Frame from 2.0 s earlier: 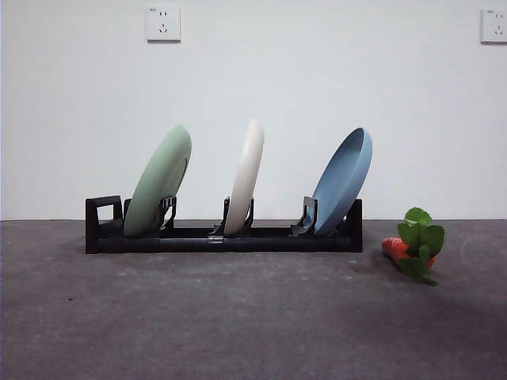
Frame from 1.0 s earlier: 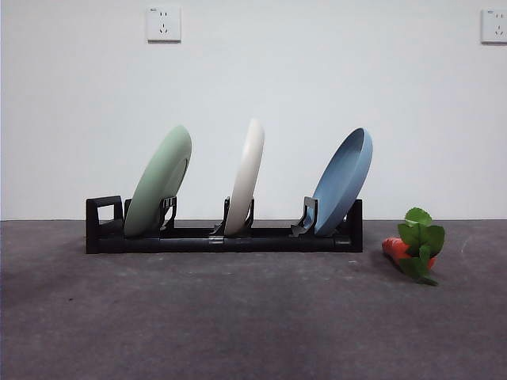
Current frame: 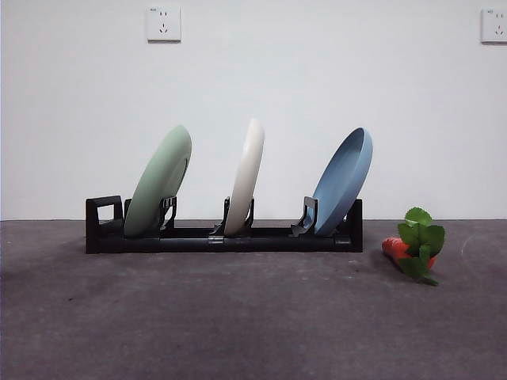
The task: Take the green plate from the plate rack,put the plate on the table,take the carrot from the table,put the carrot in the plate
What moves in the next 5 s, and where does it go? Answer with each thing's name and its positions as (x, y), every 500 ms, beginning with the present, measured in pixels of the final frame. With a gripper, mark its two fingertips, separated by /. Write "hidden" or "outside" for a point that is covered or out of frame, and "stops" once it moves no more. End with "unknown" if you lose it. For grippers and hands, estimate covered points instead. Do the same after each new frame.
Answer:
green plate: (158, 180) (158, 180) (158, 180) (155, 167) (145, 103) (154, 53) (236, 164) (251, 260) (254, 283) stops
orange carrot with green leaves: (414, 246) (414, 246) (414, 246) (414, 246) (414, 246) (414, 246) (414, 246) (414, 246) (414, 246) (414, 246) (419, 233)
left gripper: outside (106, 50)/(151, 25) (152, 143)/(194, 137) (161, 138)/(184, 138) (169, 90)/(177, 90) outside (261, 157)/(265, 161) (277, 287)/(281, 277) (277, 210)/(303, 220) outside outside
right gripper: outside outside outside outside outside outside outside outside (471, 28)/(505, 46) (389, 178)/(454, 191) (387, 234)/(448, 238)

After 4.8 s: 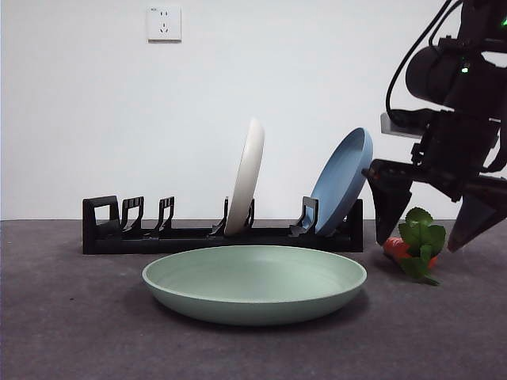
orange carrot with green leaves: (414, 246) (426, 216) (408, 181) (313, 189) (283, 265) (277, 264) (265, 266) stops
right gripper: (380, 245)/(451, 251) (395, 220)/(445, 221) (379, 190)/(413, 188) (282, 198)/(318, 196) (254, 279)/(294, 273) (243, 214)/(318, 231) (330, 46)/(410, 102) outside outside outside outside

